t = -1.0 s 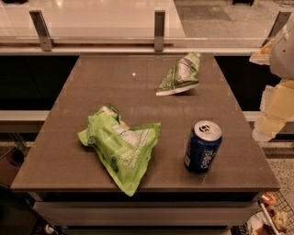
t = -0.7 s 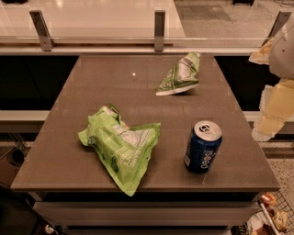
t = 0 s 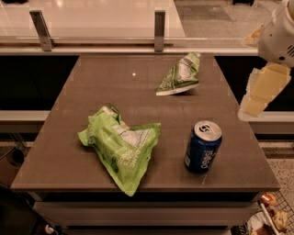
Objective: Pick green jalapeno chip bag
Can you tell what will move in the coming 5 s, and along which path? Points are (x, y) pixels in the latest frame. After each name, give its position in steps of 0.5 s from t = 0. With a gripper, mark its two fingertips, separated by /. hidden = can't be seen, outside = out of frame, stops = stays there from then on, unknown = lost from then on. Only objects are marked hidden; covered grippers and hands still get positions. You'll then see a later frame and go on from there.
robot gripper with yellow fingers: (243, 117)/(242, 43) (229, 109)/(235, 41) (209, 103)/(224, 42) (199, 98)/(213, 43) (189, 94)/(202, 44) (179, 90)/(192, 45) (171, 86)/(181, 46) (173, 86)/(182, 48) (173, 86)/(182, 50) (172, 89)/(180, 59) (172, 87)/(177, 70)

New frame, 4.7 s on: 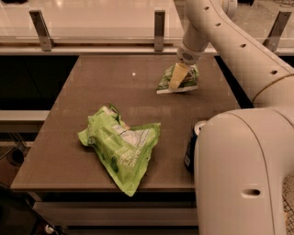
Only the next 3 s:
green jalapeno chip bag: (180, 78) (179, 75) (179, 71) (180, 65) (181, 60) (187, 51) (194, 41)
robot gripper with yellow fingers: (172, 89)/(179, 62) (172, 86)/(176, 74) (174, 82)/(176, 75) (175, 76)/(177, 70) (176, 71)/(178, 66) (182, 61)/(183, 56) (187, 52)/(188, 47)

